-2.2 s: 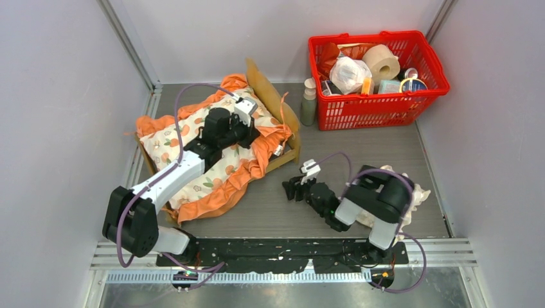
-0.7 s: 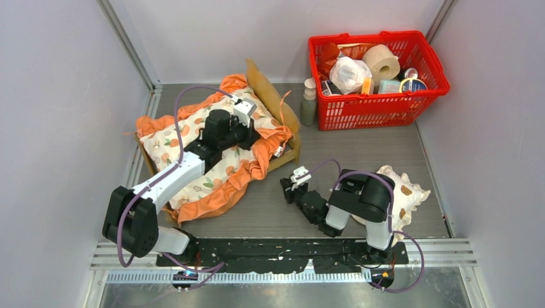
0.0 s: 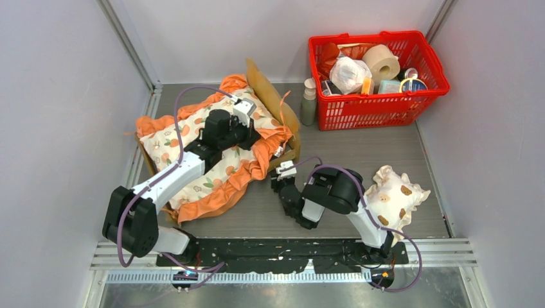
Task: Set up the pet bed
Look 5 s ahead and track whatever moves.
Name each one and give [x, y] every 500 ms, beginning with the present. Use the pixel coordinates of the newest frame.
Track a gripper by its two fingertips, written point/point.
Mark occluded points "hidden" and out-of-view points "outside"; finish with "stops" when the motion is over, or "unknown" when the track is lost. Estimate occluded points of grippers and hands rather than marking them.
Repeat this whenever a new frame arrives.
robot's right gripper: [273, 168]/[280, 166] [284, 172]/[285, 172] [276, 176]/[282, 174] [277, 173]/[288, 174] [270, 163]/[281, 164] [276, 164]/[277, 164] [277, 172]/[282, 171] [268, 162]/[277, 162] [271, 161]/[272, 161] [276, 169]/[281, 168] [270, 161]/[280, 164]

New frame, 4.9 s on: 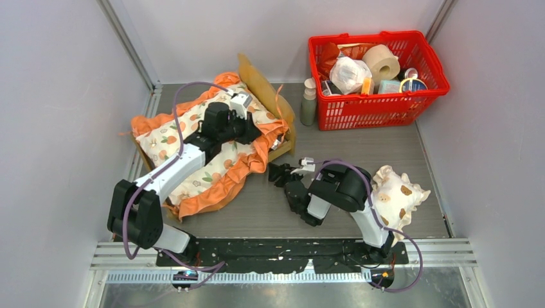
orange-print ruffled cushion: [206, 146] [203, 144] [200, 141] [200, 141] [200, 141] [200, 141] [200, 141] [200, 141] [200, 141] [199, 141] [196, 139]
wooden pet bed frame: [214, 142] [211, 139] [209, 136] [209, 136] [209, 136] [209, 136] [209, 136] [209, 136] [209, 136] [207, 135] [203, 133]
robot's right gripper: [271, 163]/[281, 165] [268, 156]/[278, 159] [274, 157]/[285, 159] [273, 123]/[283, 123] [277, 129]/[278, 129] [270, 125]/[271, 124] [270, 135]/[270, 135] [270, 141]/[286, 139] [274, 159]/[287, 160] [266, 153]/[274, 157] [262, 150]/[269, 155]

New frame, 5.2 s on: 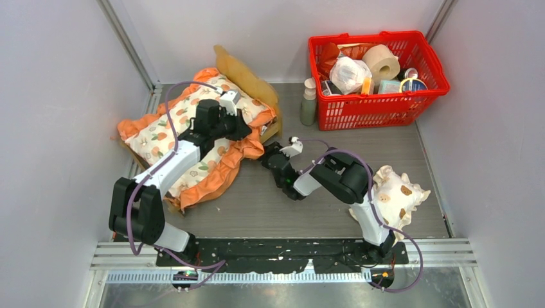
robot's left gripper: [250, 130]/[251, 130] [248, 130]/[249, 130] [245, 130]/[246, 130] [244, 129]/[245, 129] [239, 127]/[247, 129] [228, 122]/[237, 125] [216, 129]/[226, 129] [211, 127]/[219, 127] [226, 130]/[235, 132] [244, 99]/[254, 99] [253, 100]/[260, 95]
robot's right gripper: [258, 148]/[266, 152] [250, 145]/[257, 148] [249, 149]/[249, 149] [266, 160]/[266, 161] [274, 163]/[274, 163] [264, 148]/[272, 147] [256, 155]/[264, 152] [266, 159]/[266, 159] [277, 158]/[277, 158] [271, 150]/[272, 150] [271, 151]/[271, 150]

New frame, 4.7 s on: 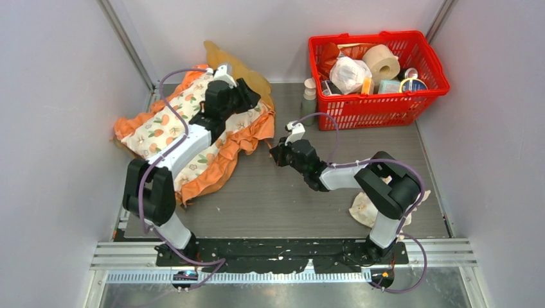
robot's left gripper: [249, 98]/[259, 95] [255, 103]/[261, 97] [261, 100]/[265, 95] [265, 96]/[265, 96] [259, 97]/[259, 97] [271, 107]/[272, 108] [266, 117]/[275, 122] [250, 145]/[261, 149] [215, 130]/[228, 132] [164, 169]/[183, 164] [149, 182]/[169, 173]
robot's right gripper: [271, 151]/[272, 151] [272, 151]/[272, 151] [274, 152]/[274, 152] [275, 152]/[276, 152] [282, 146]/[282, 146] [280, 156]/[285, 155] [288, 140]/[295, 139] [294, 143]/[302, 142] [274, 110]/[291, 105] [256, 74]/[273, 66] [262, 90]/[264, 89]

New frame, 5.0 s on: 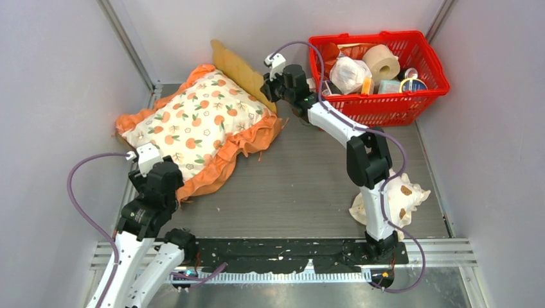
orange-print ruffled cushion: [198, 132] [208, 142] [216, 150] stops
wooden pet bed frame: [199, 125] [208, 135] [217, 145] [221, 148] stops
robot's left gripper: [149, 182]/[169, 173] [157, 180]/[174, 174] [200, 173]/[211, 175] [240, 180]/[248, 188] [254, 183]/[261, 191] [259, 195]/[265, 203] [273, 195]/[278, 203] [283, 175]/[289, 183] [290, 187]/[294, 194] [288, 174]/[292, 181] [274, 166]/[282, 182]
robot's right gripper: [262, 90]/[264, 89] [280, 114]/[283, 113] [292, 132]/[299, 130] [301, 144]/[318, 140] [301, 186]/[316, 184] [285, 177]/[294, 174] [282, 166]/[291, 162] [283, 167]/[293, 164] [283, 165]/[292, 163] stops

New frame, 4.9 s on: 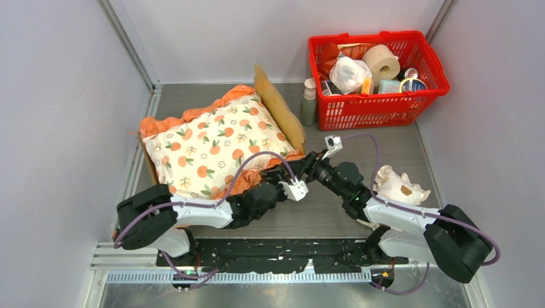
orange-print ruffled cushion: [217, 151] [215, 150] [214, 149] [212, 148] [210, 148] [206, 146] [204, 147] [204, 148] [204, 150] [205, 155] [206, 157]
robot's left gripper: [278, 165]/[286, 179] [271, 165]/[276, 182] [268, 162]/[271, 172] [265, 160]/[269, 170] [265, 157]/[269, 169] [262, 155]/[267, 166] [263, 155]/[269, 166] [264, 155]/[269, 166] [261, 158]/[268, 169] [264, 167]/[271, 178] [273, 175]/[278, 187]
robot's right gripper: [282, 164]/[293, 161] [282, 161]/[292, 159] [291, 162]/[301, 160] [302, 174]/[314, 174] [283, 192]/[294, 190] [268, 179]/[280, 177] [265, 169]/[277, 169] [268, 163]/[269, 163] [269, 172]/[269, 172] [269, 179]/[269, 179] [273, 185]/[273, 185]

